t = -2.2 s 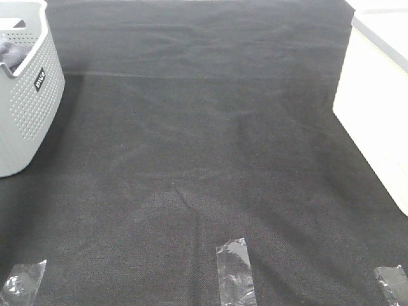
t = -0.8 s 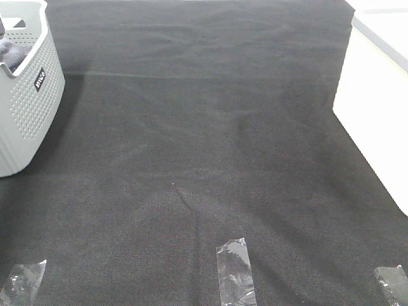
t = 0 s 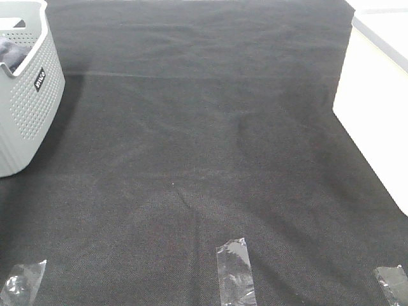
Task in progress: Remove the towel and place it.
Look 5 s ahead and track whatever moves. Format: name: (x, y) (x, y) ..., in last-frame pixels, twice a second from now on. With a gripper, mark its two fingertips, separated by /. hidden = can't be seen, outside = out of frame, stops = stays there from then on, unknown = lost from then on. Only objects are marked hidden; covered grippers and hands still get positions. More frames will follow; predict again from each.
grey-purple towel: (11, 54) (10, 54) (10, 41) (56, 41) (106, 48) (127, 49) (125, 50) (132, 48) (134, 48) (132, 54) (140, 43)
right gripper: outside outside outside (376, 148)/(407, 103) (322, 126)/(353, 88) (239, 93)/(253, 64) (193, 76)/(199, 54) (193, 90)/(199, 64) (194, 89)/(199, 73) (196, 83)/(199, 78) (212, 45)/(214, 41)

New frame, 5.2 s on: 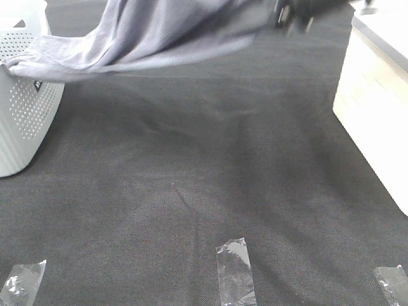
grey-purple towel: (143, 37) (125, 42) (210, 66) (235, 48) (219, 47) (228, 51) (205, 48) (191, 45) (191, 45) (194, 46) (190, 46)

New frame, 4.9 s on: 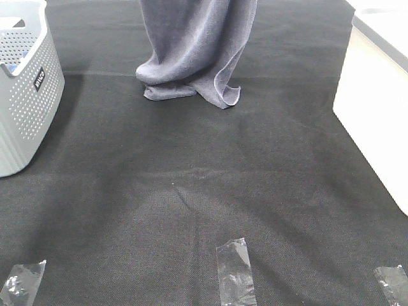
grey-purple towel: (195, 47) (174, 46) (174, 44) (180, 49) (175, 60) (181, 94) (187, 175) (205, 221) (211, 230) (209, 231) (204, 228)

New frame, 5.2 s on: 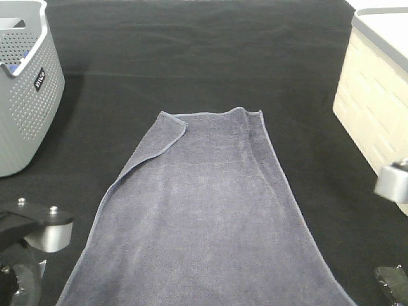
left gripper: outside outside outside outside outside outside outside (88, 191)/(145, 217) (124, 118)/(172, 124) (151, 114)/(193, 116) (152, 120)/(193, 122)
right gripper: outside outside outside outside outside outside outside (287, 224)/(340, 229) (284, 214)/(338, 220) (275, 208)/(327, 216) (265, 201)/(313, 210)

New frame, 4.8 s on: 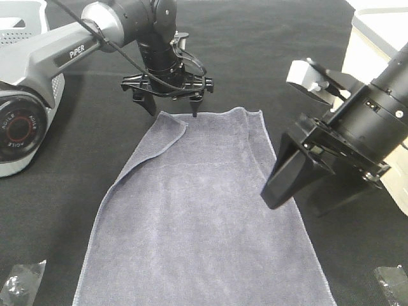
left gripper: (154, 115)/(194, 117) (149, 127)/(190, 130) (153, 132)/(195, 134) (153, 133)/(194, 134) (142, 127)/(181, 130) (126, 116)/(164, 121) (107, 108)/(144, 116) (115, 88)/(153, 91) (118, 123)/(157, 123) (125, 138)/(156, 136) (131, 138)/(150, 136)
right gripper: (268, 203)/(317, 212) (261, 197)/(308, 207) (254, 191)/(297, 203) (251, 189)/(292, 201) (251, 189)/(292, 201) (251, 189)/(292, 201) (252, 191)/(294, 204) (254, 194)/(296, 206) stops

